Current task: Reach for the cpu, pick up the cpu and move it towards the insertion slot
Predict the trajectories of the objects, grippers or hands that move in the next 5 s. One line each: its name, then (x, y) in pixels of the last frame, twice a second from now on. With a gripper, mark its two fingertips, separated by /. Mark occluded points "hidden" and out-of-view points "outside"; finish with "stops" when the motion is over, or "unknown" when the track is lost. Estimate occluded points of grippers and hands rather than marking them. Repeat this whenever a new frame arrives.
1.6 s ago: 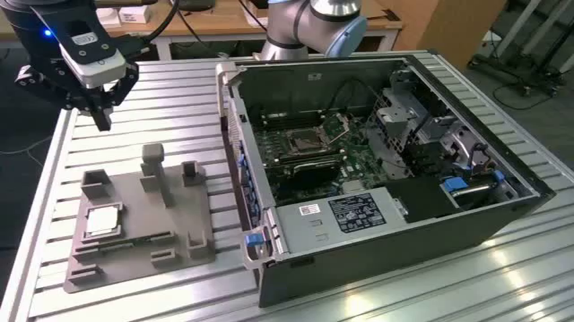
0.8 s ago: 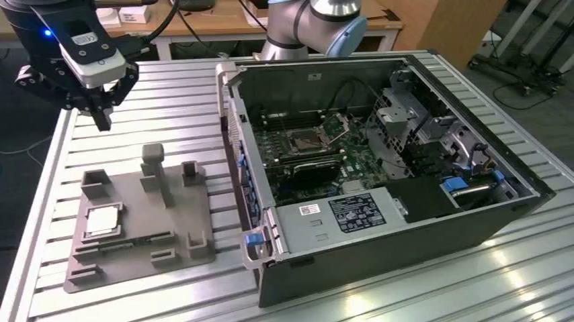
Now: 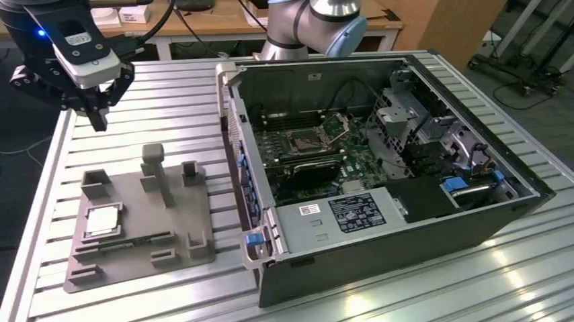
gripper: (105, 124)/(105, 124) (98, 124)/(98, 124) (94, 126)/(94, 126) stops

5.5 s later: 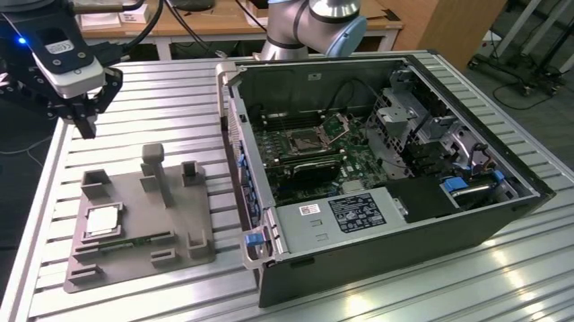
gripper: (92, 131)/(92, 131) (92, 131)/(91, 132) (92, 132)/(91, 132) (91, 133)/(91, 133) (91, 134)/(90, 134) (86, 137)/(86, 137) (82, 141)/(81, 141) (78, 145)/(78, 145) (74, 147)/(74, 147) (69, 149)/(69, 149) (67, 149)/(67, 149)

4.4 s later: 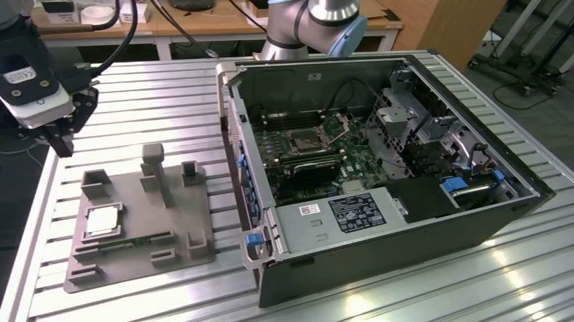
gripper: (70, 148)/(70, 148) (67, 149)/(67, 149) (67, 149)/(66, 149) (66, 150)/(65, 150) (64, 152)/(63, 152) (63, 152)/(62, 152) (63, 152)/(62, 152) (63, 152)/(62, 152) (70, 152)/(55, 153) (78, 150)/(45, 154) (84, 150)/(38, 155)

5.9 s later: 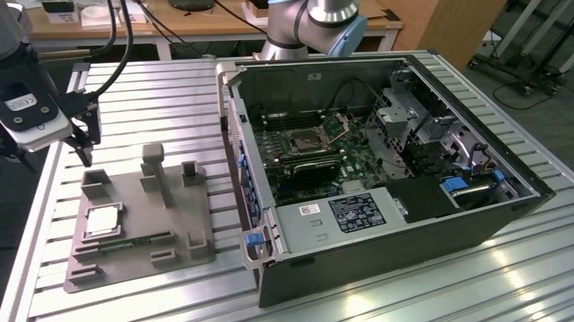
gripper: (88, 158)/(40, 164) (88, 160)/(41, 167) (88, 160)/(41, 167) (88, 161)/(41, 167) (90, 163)/(43, 169) (91, 165)/(44, 171) (92, 168)/(47, 174) (94, 172)/(50, 178) (96, 175)/(52, 182) (98, 179)/(55, 185) (99, 181)/(56, 187)

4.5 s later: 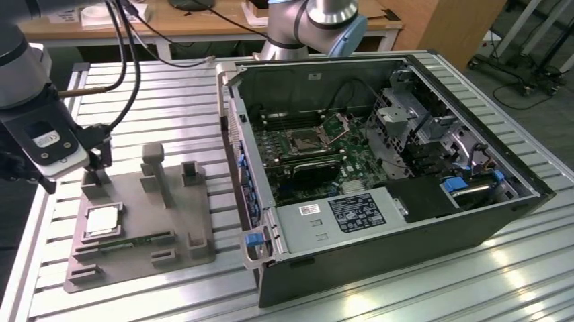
gripper: (98, 179)/(55, 185) (99, 181)/(56, 187) (100, 181)/(57, 188) (100, 181)/(57, 188) (100, 182)/(58, 189) (102, 185)/(57, 192) (107, 187)/(56, 195) (109, 191)/(59, 199) (110, 194)/(61, 202) (113, 196)/(64, 204) (115, 201)/(66, 208)

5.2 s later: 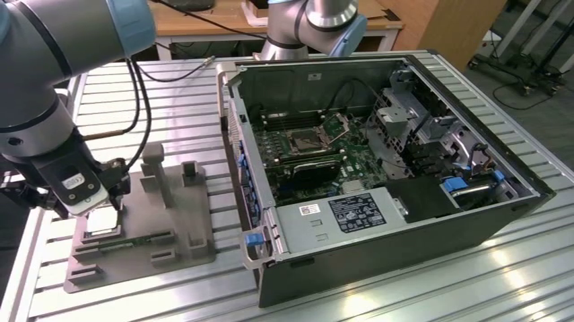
gripper: (115, 203)/(67, 211) (116, 206)/(68, 214) (116, 206)/(68, 214) (117, 209)/(70, 217) (120, 212)/(74, 220) (122, 214)/(76, 222) (124, 216)/(79, 223) (124, 216)/(79, 222) (122, 217)/(83, 223) (121, 217)/(84, 223) (118, 218)/(88, 223)

